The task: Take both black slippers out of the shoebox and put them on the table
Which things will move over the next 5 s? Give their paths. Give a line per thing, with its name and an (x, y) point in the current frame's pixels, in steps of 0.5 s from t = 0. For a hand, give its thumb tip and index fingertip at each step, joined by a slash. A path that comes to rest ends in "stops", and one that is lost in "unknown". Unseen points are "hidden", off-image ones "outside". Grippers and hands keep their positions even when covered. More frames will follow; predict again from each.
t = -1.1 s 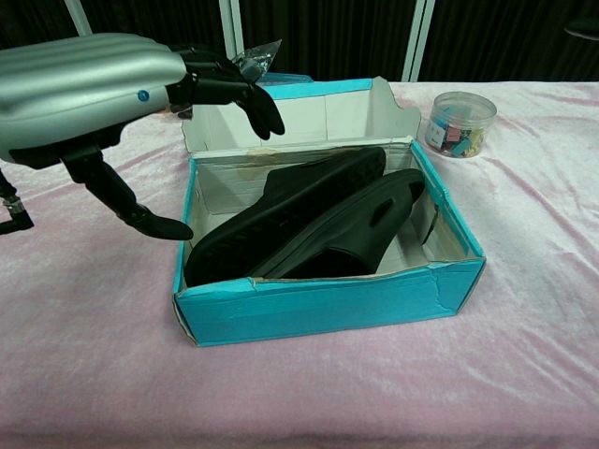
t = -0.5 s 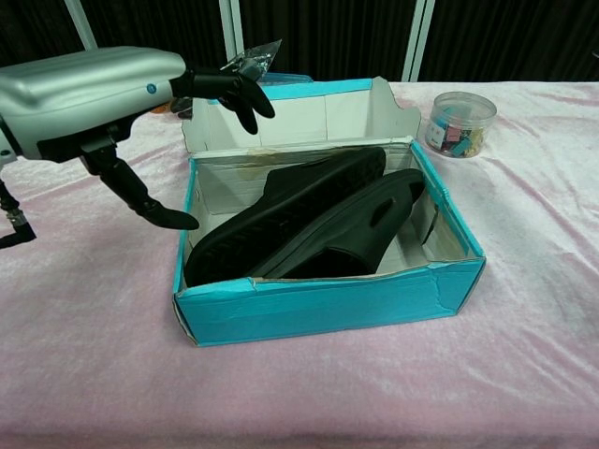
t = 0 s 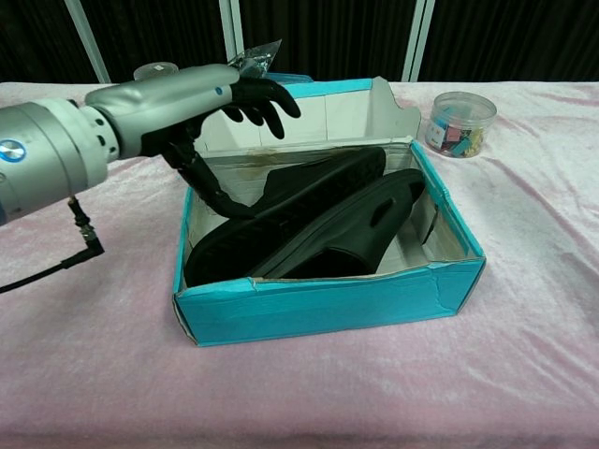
black slipper: (285, 215) (285, 215) (285, 215) (292, 220) (295, 222) (295, 222) (294, 211) (294, 173) (236, 137) (62, 129) (20, 164)
black slipper: (331, 241) (331, 241) (331, 241) (339, 244) (343, 247) (343, 247) (339, 244) (332, 239) stops
five-fingered robot hand: (253, 214)/(298, 115) (293, 215)/(325, 119) (292, 220)/(317, 128) (301, 221)/(324, 132) (306, 222)/(329, 126) (303, 227)/(326, 140) (304, 215)/(321, 151) (310, 168)/(318, 102) (253, 120)/(256, 50) (67, 111)/(58, 45) (24, 152)/(28, 98)

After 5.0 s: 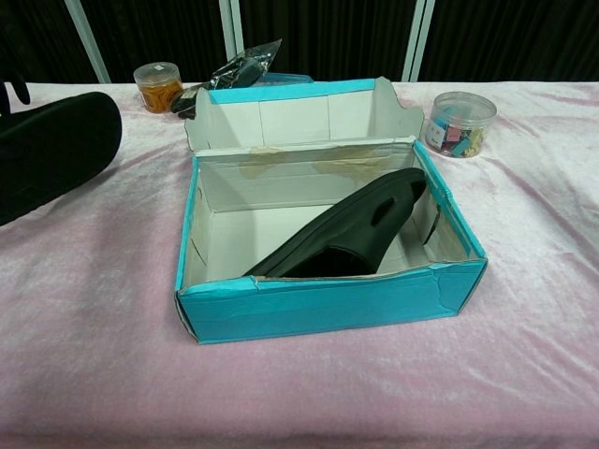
black slipper: (17, 166) (5, 161) (11, 176) (17, 176) stops
black slipper: (331, 240) (331, 240) (331, 240) (331, 240) (332, 238) (336, 234) (323, 194) (237, 152) (110, 124) (51, 173) (77, 227)
five-fingered robot hand: (21, 154)/(26, 102) (29, 177)/(51, 83) (147, 144)/(180, 41) (284, 226)/(329, 109) (352, 257)/(381, 141) (361, 247)/(379, 162) (332, 198)/(349, 134) (228, 138)/(256, 86) (85, 88)/(131, 51) (37, 165)/(49, 98) (48, 175)/(45, 71)

